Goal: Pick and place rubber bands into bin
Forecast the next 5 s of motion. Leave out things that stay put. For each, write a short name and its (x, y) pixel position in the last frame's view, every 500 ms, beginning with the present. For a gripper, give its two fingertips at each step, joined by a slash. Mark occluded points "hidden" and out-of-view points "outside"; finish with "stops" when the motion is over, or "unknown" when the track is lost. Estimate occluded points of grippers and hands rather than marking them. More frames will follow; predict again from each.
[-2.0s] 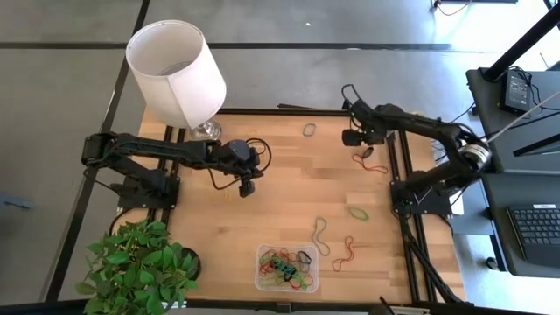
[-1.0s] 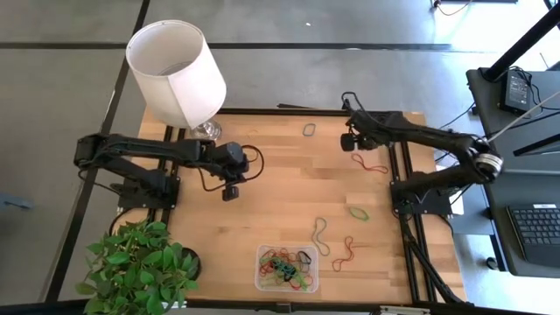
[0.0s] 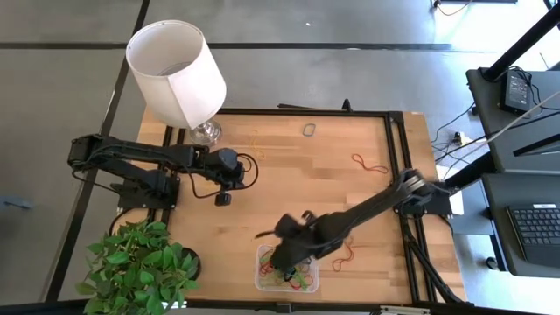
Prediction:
robot's left gripper: (244, 187)/(244, 187) (244, 187)/(244, 187) (243, 187)/(243, 187) (244, 187)/(244, 187) (243, 187)/(243, 187) (231, 191)/(231, 191) (231, 189)/(230, 191) (227, 192)/(224, 199) (231, 195)/(231, 195) (262, 199)/(262, 199) (285, 241)/(285, 241)
robot's right gripper: (284, 240)/(284, 239) (274, 260)/(274, 260) (270, 261)/(273, 255) (274, 262)/(279, 251) (278, 260)/(281, 254) (290, 245)/(290, 245) (306, 231)/(306, 231) (324, 217)/(324, 216) (325, 217)/(325, 217) (333, 215)/(333, 215) (333, 215)/(333, 215)

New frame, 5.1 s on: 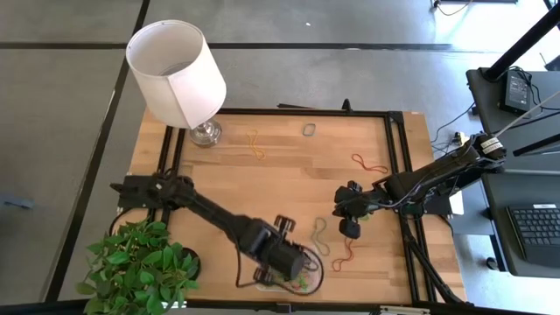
robot's left gripper: (284, 251)/(284, 251) (279, 266)/(278, 267) (282, 255)/(280, 264) (282, 227)/(282, 227) (274, 215)/(274, 215) (245, 194)/(245, 195) (231, 184)/(231, 184) (227, 185)/(227, 185) (227, 187)/(227, 187) stops
robot's right gripper: (333, 215)/(333, 215) (333, 216)/(333, 215) (334, 218)/(335, 218) (332, 219)/(332, 218) (347, 229)/(347, 229) (356, 239)/(357, 238) (347, 251)/(356, 248) (342, 261)/(347, 261) (350, 264)/(350, 264) (346, 269)/(350, 267) (345, 269)/(346, 269)

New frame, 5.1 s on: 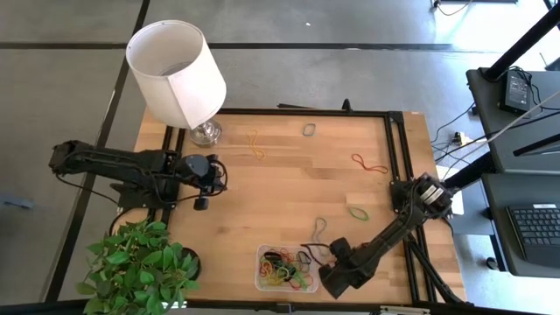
robot's left gripper: (227, 190)/(227, 190) (227, 190)/(227, 190) (227, 190)/(227, 190) (227, 190)/(227, 190) (227, 190)/(227, 190) (227, 190)/(227, 190) (231, 189)/(231, 189) (242, 189)/(242, 189) (264, 173)/(264, 173) (291, 138)/(291, 138) (320, 141)/(322, 144)
robot's right gripper: (345, 270)/(346, 269) (352, 258)/(352, 258) (313, 255)/(313, 255) (302, 272)/(302, 272) (305, 274)/(308, 269) (300, 256)/(300, 255) (306, 230)/(306, 230) (322, 209)/(322, 209) (335, 207)/(335, 207) stops

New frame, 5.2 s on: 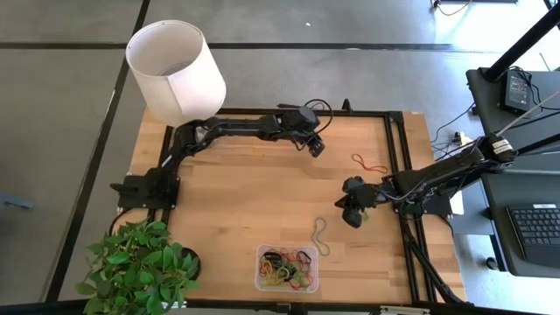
robot's left gripper: (318, 136)/(323, 141) (308, 128)/(315, 133) (304, 134)/(311, 139) (295, 134)/(302, 139) (269, 148)/(273, 153) (258, 161)/(261, 164) (265, 159)/(268, 163) (270, 163)/(270, 163) (302, 179)/(302, 179) (312, 227)/(312, 228) (300, 274)/(300, 274)

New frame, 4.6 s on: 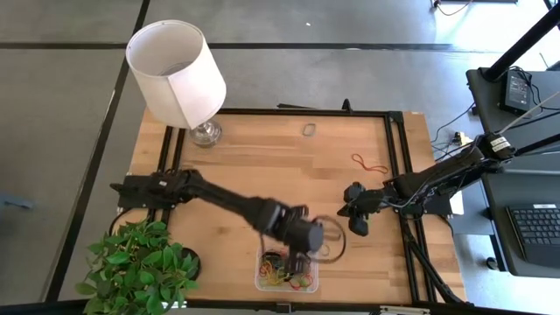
robot's left gripper: (309, 243)/(309, 243) (296, 280)/(296, 280) (296, 259)/(296, 259) (289, 263)/(289, 264) (280, 254)/(277, 261) (278, 235)/(275, 239) (257, 208)/(257, 208) (249, 186)/(249, 186) (249, 181)/(249, 181) stops
robot's right gripper: (338, 215)/(338, 215) (337, 215)/(338, 215) (336, 216)/(336, 215) (337, 220)/(337, 220) (342, 223)/(342, 223) (336, 215)/(336, 215) (317, 168)/(317, 168) (306, 130)/(307, 128) (311, 137)/(314, 132) (308, 139)/(309, 135) (313, 139)/(313, 139)

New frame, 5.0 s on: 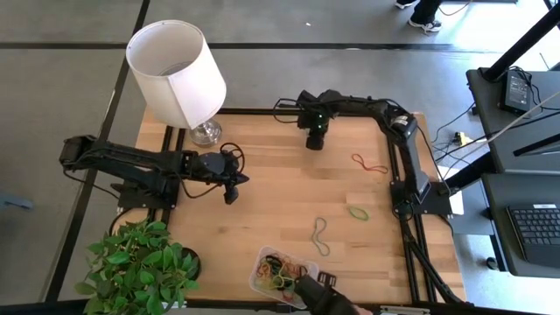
clear plastic bin: (283, 277) (283, 277) (283, 277) (283, 277) (283, 277) (283, 277) (285, 272) (286, 266) (286, 264) (283, 266) (281, 266)
robot's left gripper: (249, 179)/(249, 179) (249, 179)/(249, 179) (249, 179)/(249, 179) (250, 180)/(250, 180) (248, 182)/(248, 182) (246, 190)/(246, 190) (246, 194)/(246, 194) (245, 196)/(245, 196) (239, 191)/(239, 191) (232, 177)/(232, 177) (231, 170)/(231, 170)
robot's right gripper: (313, 139)/(313, 139) (311, 132)/(311, 132) (303, 183)/(303, 183) (300, 238)/(300, 238) (287, 275)/(287, 275) (295, 283)/(295, 283) (297, 268)/(297, 268) (294, 256)/(294, 256) (294, 257)/(294, 257) (289, 260)/(289, 260) (284, 256)/(284, 256)

